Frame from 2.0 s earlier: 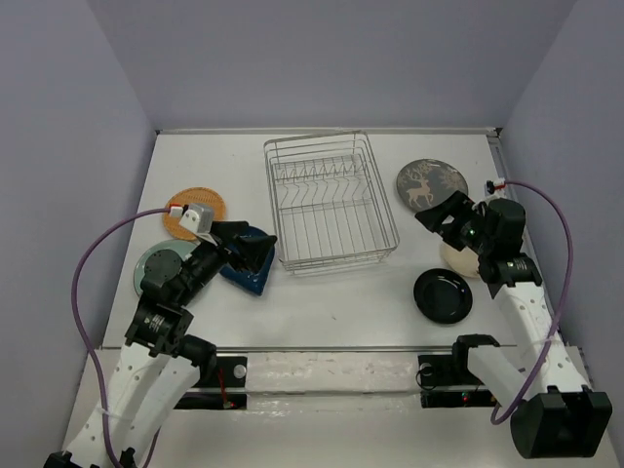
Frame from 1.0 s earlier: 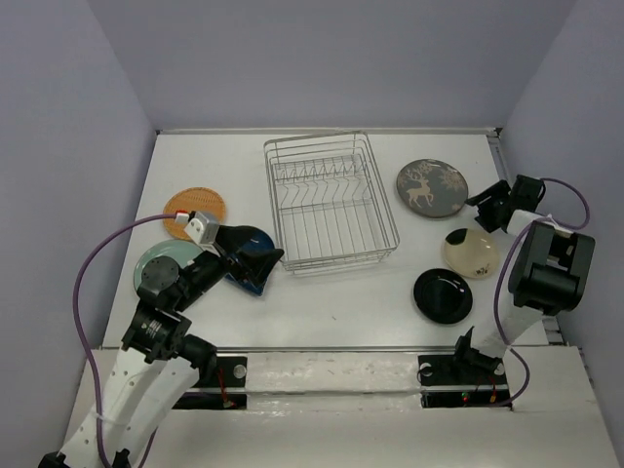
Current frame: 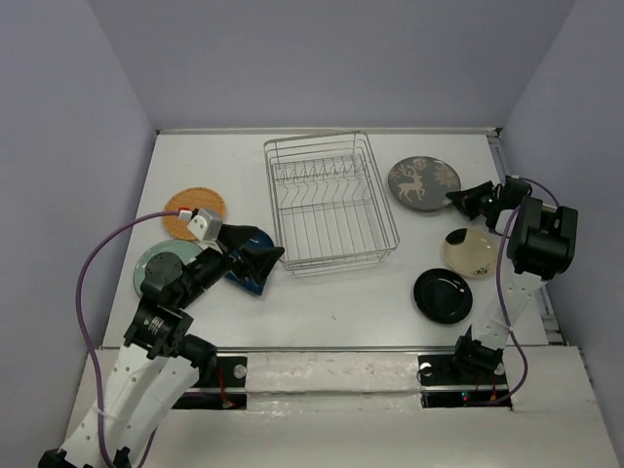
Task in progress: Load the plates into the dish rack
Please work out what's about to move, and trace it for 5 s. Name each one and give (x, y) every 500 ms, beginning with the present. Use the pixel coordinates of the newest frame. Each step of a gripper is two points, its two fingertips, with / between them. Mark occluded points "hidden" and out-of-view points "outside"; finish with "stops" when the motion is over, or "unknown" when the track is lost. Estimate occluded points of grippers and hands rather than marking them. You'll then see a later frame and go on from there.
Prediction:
grey plate with deer pattern: (424, 183) (462, 129) (397, 118) (389, 137) (383, 146) (376, 151) (365, 162) stops
robot's left gripper: (258, 228)/(283, 246) (254, 226)/(280, 244) (241, 224)/(269, 237) (236, 223)/(265, 234) (236, 223)/(265, 235) (236, 223)/(265, 235) (236, 223)/(265, 235) (236, 223)/(266, 235) (238, 225)/(266, 239) stops
robot's right gripper: (448, 195)/(448, 195) (486, 143)/(486, 143) (430, 116)/(430, 116) (405, 129)/(405, 129) (400, 136)/(400, 136) (394, 134)/(394, 134) (379, 148)/(379, 148) (365, 149)/(391, 146) (471, 206)/(479, 212) (494, 260)/(502, 282) (477, 265)/(479, 272)

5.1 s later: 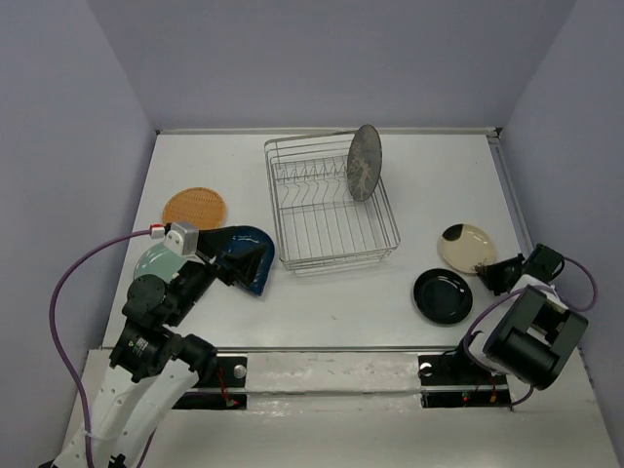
cream plate with dark patch: (467, 249) (466, 210) (387, 136) hidden (351, 173) stops
black plate: (443, 295) (443, 295) (443, 295) (443, 295) (443, 295) (443, 295) (443, 295) (442, 294) (441, 291) (430, 244) (430, 244)
robot's right gripper: (477, 268)/(477, 269) (503, 219)/(503, 219) (412, 129)/(412, 129) (379, 143)/(379, 143) (369, 164)/(369, 164) (352, 180)/(372, 178) (412, 250)/(412, 250) (430, 285)/(430, 285) (432, 270)/(432, 270) (444, 221)/(444, 221) (454, 242)/(464, 254)

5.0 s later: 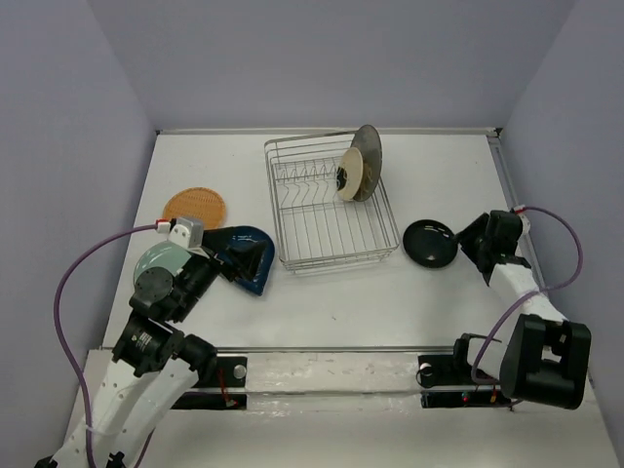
black plate: (430, 244) (429, 242) (436, 179) hidden hidden hidden (338, 173) stops
robot's left gripper: (235, 227)/(265, 240) (235, 227)/(265, 240) (237, 227)/(267, 239) (225, 227)/(257, 229) (223, 226)/(255, 228) (224, 226)/(255, 228) (224, 226)/(255, 228) (220, 225)/(252, 225) (213, 224)/(245, 222) stops
robot's right gripper: (454, 235)/(465, 247) (446, 252)/(448, 256) (488, 208)/(488, 208) (383, 130)/(383, 130) (356, 148)/(356, 148) (358, 145)/(358, 145) (345, 166)/(352, 163) (312, 190)/(332, 190) (276, 307)/(286, 307) (252, 294)/(265, 296) (243, 287)/(252, 289)

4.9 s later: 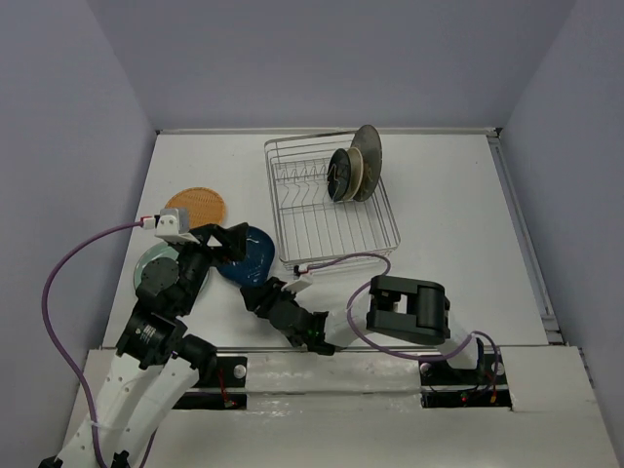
blue leaf-shaped plate: (246, 259) (245, 257) (244, 258) (240, 264) (247, 294) (250, 298) (247, 295) (282, 273) (332, 169) (319, 130) (331, 138)
robot's left gripper: (212, 223)/(245, 222) (213, 223)/(245, 222) (214, 223)/(246, 222) (216, 223)/(248, 222) (216, 223)/(248, 223) (217, 223)/(249, 223) (217, 223)/(249, 222) (195, 223)/(228, 218) (198, 223)/(231, 219) (205, 223)/(237, 222) (207, 223)/(239, 223)
robot's right gripper: (244, 286)/(253, 288) (257, 290)/(267, 292) (263, 281)/(272, 284) (261, 284)/(262, 284) (278, 318)/(280, 319) (275, 308)/(286, 310) (270, 308)/(270, 308) (307, 279)/(307, 279) (362, 175)/(362, 175) (330, 132)/(330, 132) (338, 139)/(338, 139)

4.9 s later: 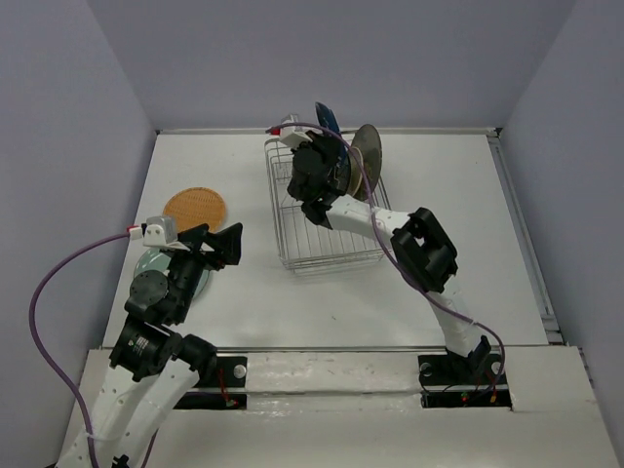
blue leaf-shaped plate: (331, 135) (325, 162) (329, 178) stops
orange woven plate: (194, 214) (194, 214) (194, 214) (194, 214) (194, 214) (194, 214) (194, 214) (201, 201) (221, 191) (248, 181) (275, 213)
robot's left gripper: (207, 223)/(239, 223) (208, 223)/(240, 223) (215, 223)/(246, 220) (217, 225)/(249, 219) (184, 231)/(208, 214) (160, 231)/(174, 212) (157, 223)/(170, 209) (172, 211)/(173, 210) (172, 197)/(172, 197) (199, 172)/(199, 172) (243, 217)/(243, 217)
robot's right gripper: (337, 135)/(337, 135) (336, 160)/(336, 160) (337, 179)/(341, 178) (324, 168)/(350, 170) (341, 213)/(364, 212) (353, 228)/(372, 226) (352, 230)/(369, 227) (351, 231)/(368, 228) (338, 236)/(359, 229) (305, 232)/(325, 219) (304, 226)/(319, 212)

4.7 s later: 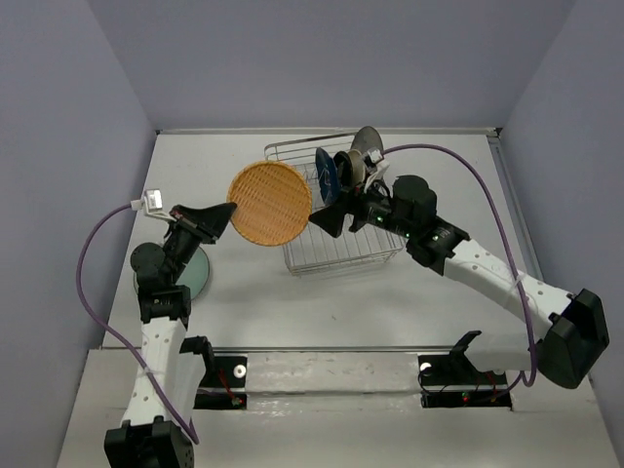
orange woven plate: (269, 203) (280, 222) (303, 191) (313, 162) (307, 164) hidden hidden hidden hidden (312, 177) (312, 177)
robot's left gripper: (231, 201)/(231, 201) (248, 223)/(250, 224) (217, 215)/(241, 213) (212, 222)/(238, 219) (213, 223)/(238, 219) (213, 224)/(238, 220) (214, 224)/(239, 220) (216, 224)/(240, 220) (198, 178)/(226, 184) (225, 202)/(248, 221) (231, 214)/(254, 228)
robot's right gripper: (308, 218)/(326, 205) (303, 230)/(303, 230) (327, 179)/(327, 179) (328, 169)/(328, 169) (326, 160)/(326, 160) (323, 170)/(323, 170) (313, 178)/(320, 177) (302, 172)/(322, 169) (230, 239)/(246, 232) (199, 268)/(214, 264) (195, 271)/(207, 269)

